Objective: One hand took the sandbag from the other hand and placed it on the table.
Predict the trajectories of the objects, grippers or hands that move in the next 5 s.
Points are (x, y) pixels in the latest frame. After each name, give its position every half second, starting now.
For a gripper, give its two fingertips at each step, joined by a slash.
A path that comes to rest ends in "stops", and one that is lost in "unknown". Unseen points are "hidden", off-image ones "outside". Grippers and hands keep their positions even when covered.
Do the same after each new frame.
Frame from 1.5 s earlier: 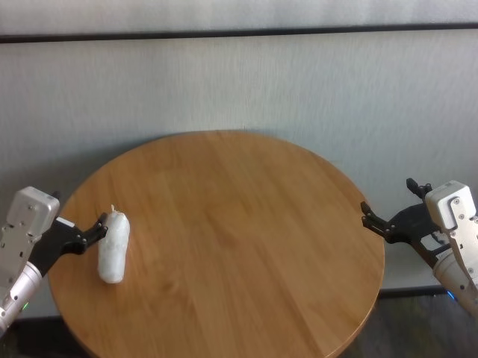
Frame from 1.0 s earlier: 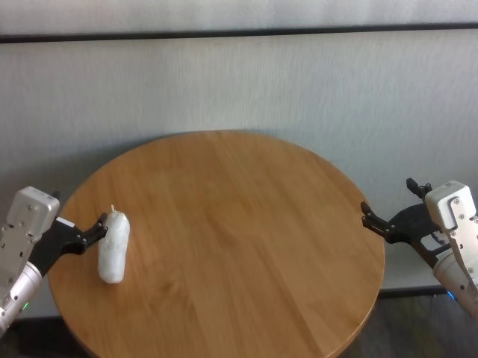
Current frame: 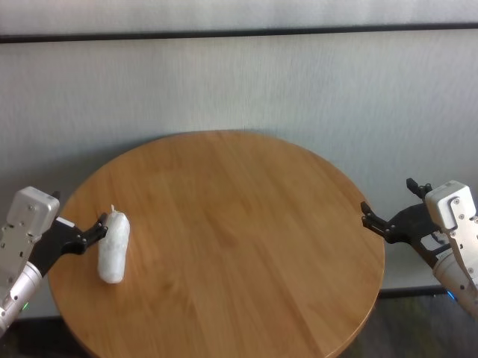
robot's left gripper: (59, 182)/(103, 204) (59, 182)/(103, 204) (59, 182)/(103, 204) (61, 183)/(105, 205) (60, 189)/(105, 206) (64, 201)/(108, 214) (71, 216)/(114, 230) (78, 223)/(121, 237) (85, 231)/(127, 244) (88, 238)/(129, 250) (89, 241)/(130, 253)

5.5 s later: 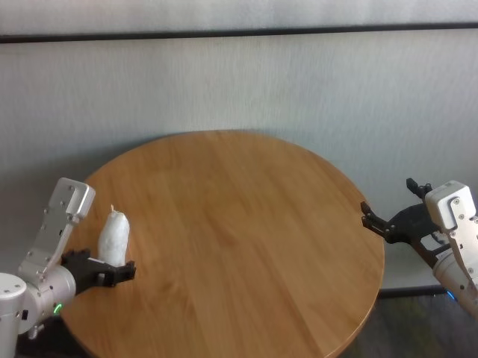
robot's left gripper: (91, 243)/(132, 256) (94, 244)/(134, 256) (91, 242)/(132, 254) (88, 240)/(129, 252) (89, 240)/(130, 252) (92, 241)/(128, 252) (97, 242)/(123, 250) (100, 243)/(119, 249) stops

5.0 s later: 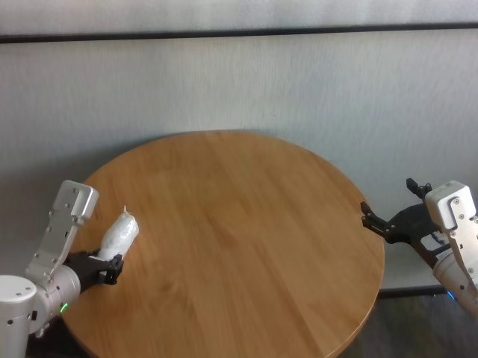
white sandbag: (116, 243) (116, 243) (116, 243) (116, 243) (122, 239) (140, 218) (181, 192) (199, 180) (200, 178) (206, 177) (220, 177)
robot's left gripper: (102, 244)/(117, 249) (102, 244)/(117, 249) (102, 244)/(117, 249) (103, 243)/(119, 248) (108, 237)/(124, 242) (130, 213)/(146, 220) (167, 187)/(182, 196) (184, 177)/(199, 187) (184, 174)/(199, 184) (191, 173)/(206, 183) (205, 171)/(219, 182)

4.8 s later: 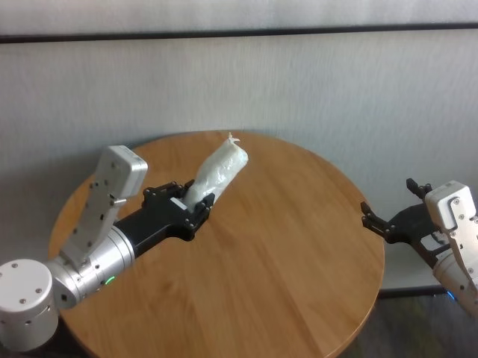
white sandbag: (214, 177) (229, 177) (243, 176) (255, 177) stops
robot's left gripper: (199, 171)/(214, 182) (213, 170)/(228, 182) (228, 169)/(243, 182) (239, 169)/(253, 182) stops

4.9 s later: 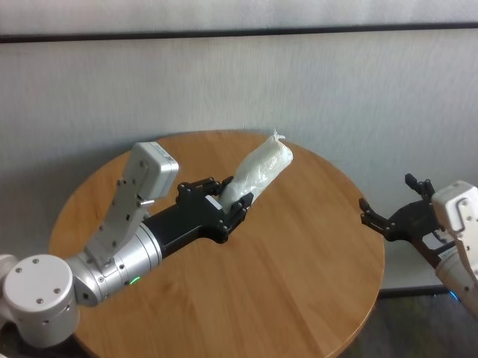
robot's right gripper: (360, 200)/(403, 178) (356, 196)/(398, 175) (349, 185)/(388, 171) (334, 181)/(363, 177) (317, 176)/(338, 179) (296, 170)/(313, 176) (282, 165)/(298, 173) (270, 159)/(286, 167) (258, 154)/(274, 162) stops

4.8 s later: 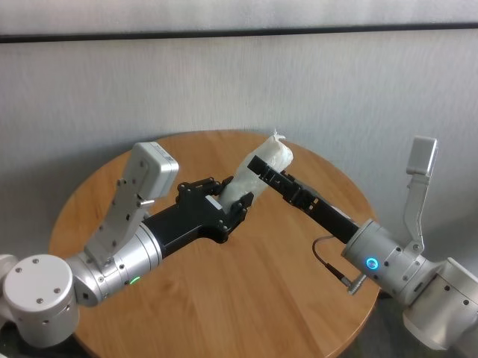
robot's left gripper: (238, 169)/(252, 182) (238, 169)/(252, 182) (238, 169)/(252, 182) (238, 169)/(252, 182) (238, 169)/(252, 182) (238, 169)/(252, 182) (238, 169)/(252, 182) (236, 167)/(255, 184) (231, 162)/(261, 189) (227, 159)/(264, 193) (225, 161)/(263, 196)
robot's right gripper: (256, 153)/(272, 161) (257, 154)/(270, 160) (259, 155)/(269, 160) (260, 155)/(269, 159) (260, 155)/(269, 159) (260, 155)/(269, 159) (260, 154)/(268, 159) (260, 154)/(268, 159) (262, 153)/(270, 159) (264, 152)/(272, 157) (265, 151)/(274, 156)

